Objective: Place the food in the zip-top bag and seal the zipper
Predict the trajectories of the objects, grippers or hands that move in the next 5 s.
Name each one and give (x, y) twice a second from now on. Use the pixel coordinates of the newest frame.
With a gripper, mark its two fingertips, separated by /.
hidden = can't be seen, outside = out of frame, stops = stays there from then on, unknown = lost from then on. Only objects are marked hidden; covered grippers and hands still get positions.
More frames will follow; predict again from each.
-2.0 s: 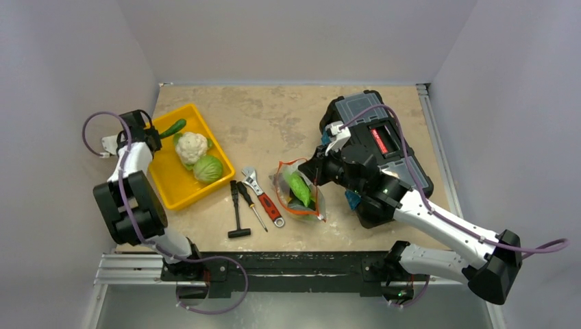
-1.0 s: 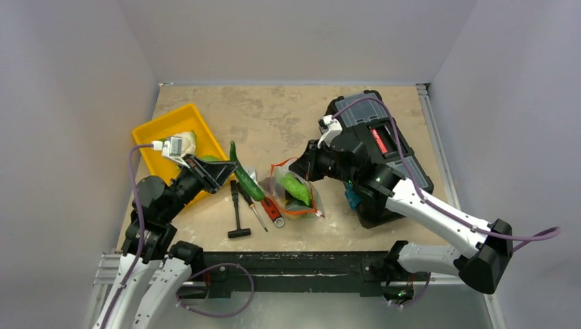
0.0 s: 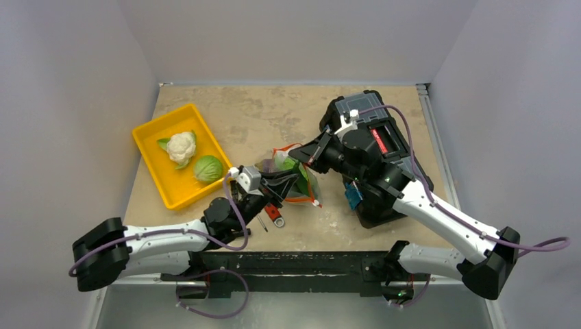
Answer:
dark green cucumber: (297, 180) (289, 186) (276, 190) (297, 192) (287, 202) (305, 206) (310, 203) (306, 197) (302, 193) (291, 197) (285, 198)
clear zip-top bag with orange zipper: (290, 177) (288, 182) (281, 191) (302, 187) (291, 192) (305, 197) (309, 194) (303, 188) (297, 183) (290, 186) (289, 191)
robot's left gripper: (297, 171)/(298, 172) (290, 170)/(308, 187) (261, 180)/(281, 193) (241, 191)/(264, 196) (271, 198)/(285, 201) (288, 191)/(289, 191) (294, 185)/(295, 185) (288, 176)/(289, 176) (284, 171)/(284, 171) (269, 168)/(285, 163) (264, 164)/(278, 173)
robot's right gripper: (289, 153)/(290, 153) (287, 152)/(288, 153) (295, 162)/(296, 162) (298, 162)/(298, 162) (297, 164)/(298, 164) (298, 175)/(299, 175) (305, 198)/(323, 185) (299, 216)/(319, 194) (295, 213)/(311, 199) (294, 198)/(295, 197) (289, 177)/(290, 176)

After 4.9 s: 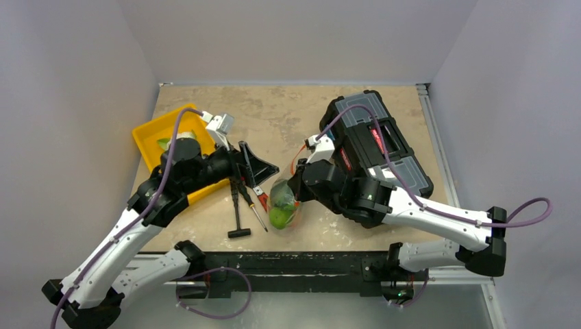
dark green cucumber: (284, 200) (289, 189) (294, 182) (294, 180) (296, 189) (298, 197) (301, 202) (302, 198) stops
clear zip-top bag with orange zipper: (289, 194) (292, 180) (299, 173) (298, 170) (299, 178) (296, 183) (296, 186) (294, 182) (296, 183) stops
robot's left gripper: (262, 162)/(278, 168) (284, 187)/(295, 212) (299, 185)/(306, 198) (301, 185)/(301, 186) (282, 179)/(294, 201) (278, 163)/(289, 193) (293, 171)/(294, 198) (295, 184)/(295, 184) (294, 185)/(294, 186) (297, 177)/(298, 199) (318, 179)/(312, 206)
robot's right gripper: (289, 181)/(290, 181) (288, 172)/(289, 172) (292, 171)/(293, 172) (293, 171)/(294, 171) (294, 171)/(295, 171) (298, 185)/(298, 184) (299, 192)/(299, 191) (297, 199)/(309, 184) (308, 202)/(320, 188) (310, 199)/(312, 197) (312, 198)/(313, 196)

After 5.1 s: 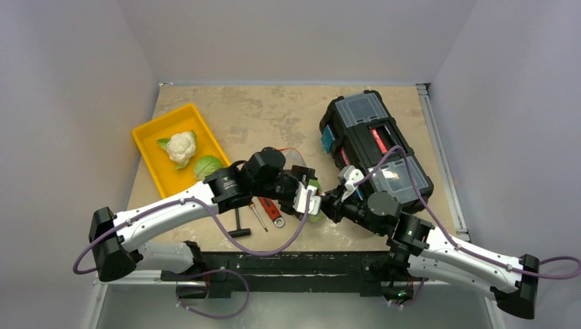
robot's left gripper: (317, 180)/(312, 204) (308, 189)/(308, 190) (308, 190)/(307, 191) (307, 192)/(307, 192) (306, 193)/(306, 194) (304, 193)/(304, 194) (301, 194)/(301, 195) (303, 194)/(302, 195) (305, 197)/(305, 198) (305, 197)/(305, 197) (313, 190)/(308, 210)
robot's right gripper: (312, 198)/(313, 196) (311, 193)/(318, 187) (320, 196)/(326, 189) (315, 199)/(319, 194) (314, 197)/(316, 195) (308, 197)/(310, 195) (298, 196)/(299, 194) (295, 197)/(302, 185) (312, 207)/(320, 196) (310, 202)/(310, 201) (308, 200)/(308, 200)

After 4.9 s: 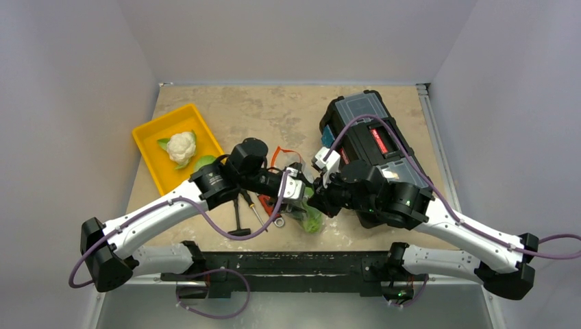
dark green cucumber: (303, 205) (302, 205) (302, 205) (308, 202) (313, 199) (315, 195) (310, 190) (302, 188) (301, 189) (301, 190) (305, 195)
clear zip-top bag with orange zipper: (297, 192) (298, 192) (298, 193) (303, 193) (311, 192) (314, 187) (309, 181) (302, 179) (301, 182) (301, 184) (304, 187)
robot's left gripper: (312, 188)/(307, 210) (313, 195)/(311, 204) (311, 199)/(311, 201) (312, 180)/(312, 182) (302, 165)/(302, 167) (282, 151)/(282, 153) (273, 146)/(274, 149) (268, 146)/(269, 148) (274, 156)/(274, 158) stops
robot's right gripper: (308, 201)/(309, 200) (309, 200)/(310, 200) (310, 201)/(311, 200) (323, 181)/(324, 180) (347, 174)/(348, 174) (353, 176)/(354, 176) (354, 177)/(355, 177) (347, 180)/(351, 179) (297, 171)/(318, 158) (295, 169)/(297, 167) (299, 171)/(300, 170)

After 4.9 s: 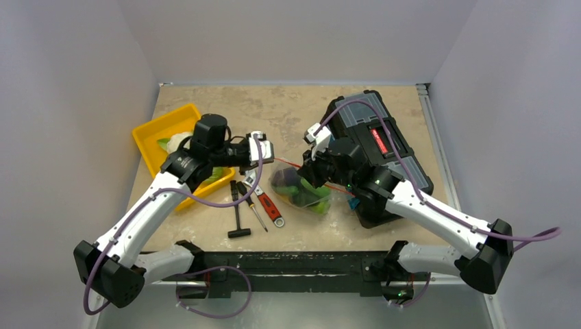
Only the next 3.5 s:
dark green cucumber: (305, 195) (307, 195) (300, 154) (292, 133) (285, 136) stops
clear zip-top bag with orange zipper: (304, 187) (307, 185) (300, 147) (289, 126) (276, 128) stops
robot's left gripper: (273, 156)/(273, 159) (256, 127)/(268, 158) (210, 98)/(239, 116) (195, 95)/(227, 109) (184, 96)/(218, 106) (181, 98)/(217, 105) (168, 129)/(206, 136) (149, 163)/(185, 171)
robot's right gripper: (299, 171)/(300, 170) (301, 165)/(302, 164) (293, 120)/(294, 119) (285, 87)/(286, 86) (248, 141)/(259, 132) (259, 129)/(284, 115) (329, 138)/(360, 126) (363, 137)/(394, 131)

